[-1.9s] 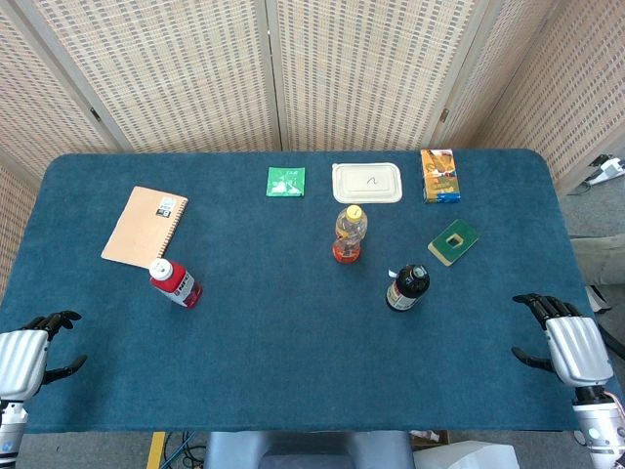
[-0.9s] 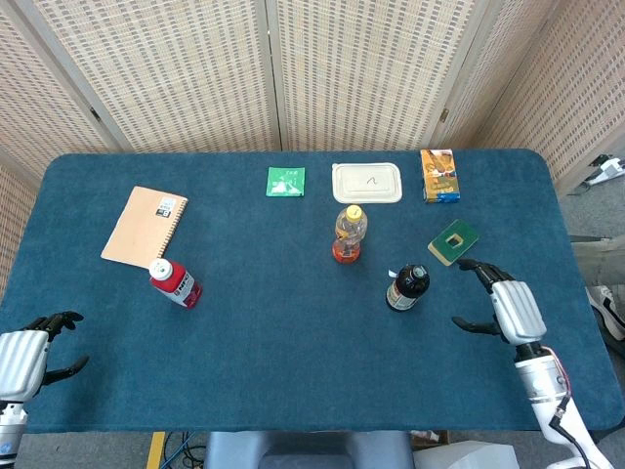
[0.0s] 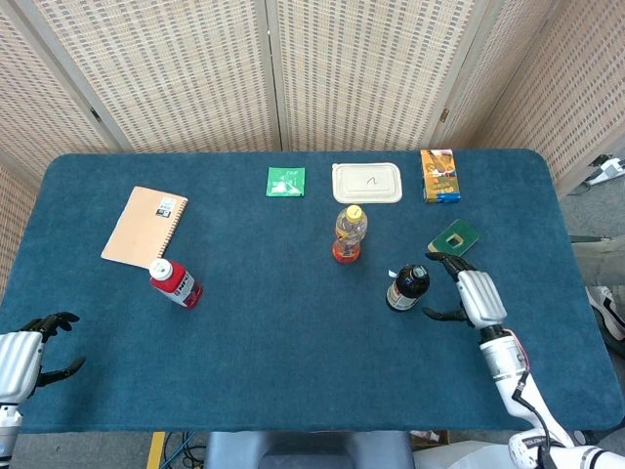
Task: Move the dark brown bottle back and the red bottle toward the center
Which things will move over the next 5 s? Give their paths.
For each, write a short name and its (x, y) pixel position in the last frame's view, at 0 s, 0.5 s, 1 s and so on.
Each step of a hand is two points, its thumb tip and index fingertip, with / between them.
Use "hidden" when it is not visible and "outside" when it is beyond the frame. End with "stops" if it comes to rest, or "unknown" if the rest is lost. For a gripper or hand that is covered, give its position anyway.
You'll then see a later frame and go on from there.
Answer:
dark brown bottle: (407, 287) (407, 287) (407, 287) (406, 287) (412, 277) (415, 257) (413, 244) (410, 234) (405, 236) stops
left robot hand: (85, 359)/(79, 319) (83, 358)/(78, 319) (81, 359)/(76, 319) (81, 358)/(76, 319) (81, 358)/(75, 319) (78, 357)/(71, 318) stops
right robot hand: (423, 310)/(425, 255) (413, 309)/(415, 254) (405, 307)/(406, 254) (402, 301)/(406, 262) (406, 291)/(412, 253) (409, 272)/(415, 234) (406, 258)/(413, 219) (403, 248)/(410, 210) (398, 249)/(406, 210) (400, 251)/(405, 213) (403, 254)/(410, 202)

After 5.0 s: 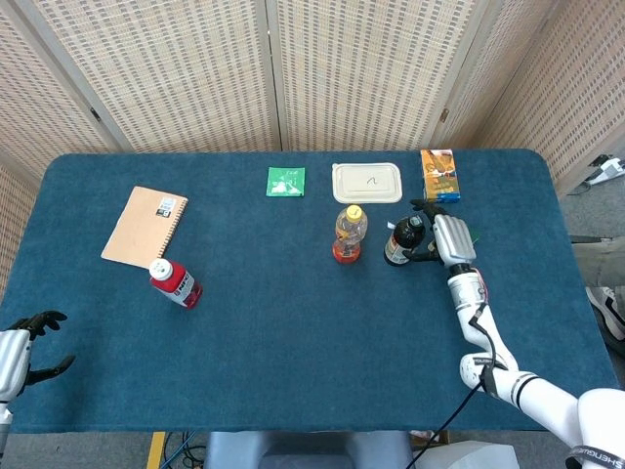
left robot hand: (74, 356)/(67, 318) (76, 356)/(69, 317) (78, 353)/(70, 314) (81, 348)/(75, 310) (97, 341)/(91, 301) (115, 331)/(107, 283) (146, 324)/(134, 266) (156, 311)/(141, 255) (173, 304)/(159, 251) (183, 301)/(170, 251) (183, 296)/(173, 259)
right robot hand: (403, 254)/(410, 202) (410, 255)/(419, 194) (424, 259)/(435, 193) (463, 286)/(474, 215) (497, 314)/(513, 241) (513, 329)/(534, 257) (516, 337)/(538, 266) stops

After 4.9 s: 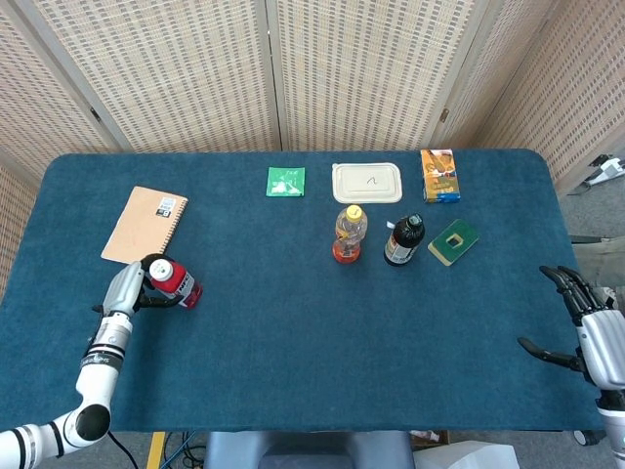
red bottle with white cap: (176, 283) (176, 278) (178, 260) (196, 244) (217, 236) (235, 233) (246, 232) (255, 233) stops
left robot hand: (183, 297)/(174, 260) (184, 290)/(170, 255) (186, 273)/(174, 235) (205, 260)/(192, 218) (227, 249)/(211, 208) (245, 246)/(229, 204) (257, 246)/(241, 204) (265, 249)/(252, 206) (268, 253)/(258, 210) (268, 255)/(260, 211) (264, 255)/(254, 201)

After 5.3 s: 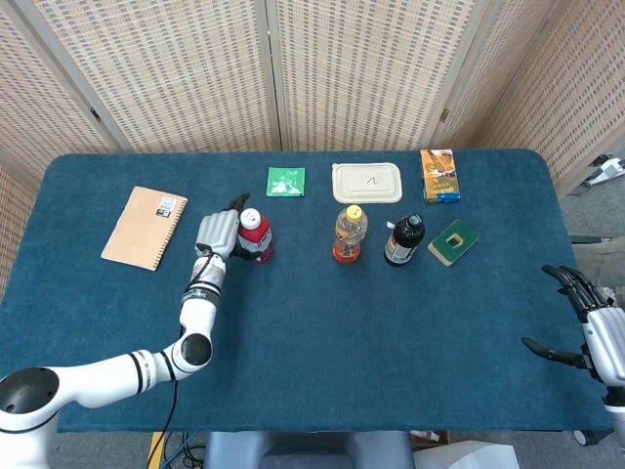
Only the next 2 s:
left robot hand: (261, 255)/(249, 193) (244, 262)/(231, 201) (203, 274)/(191, 211) (159, 308)/(153, 257) (121, 347)/(115, 302)

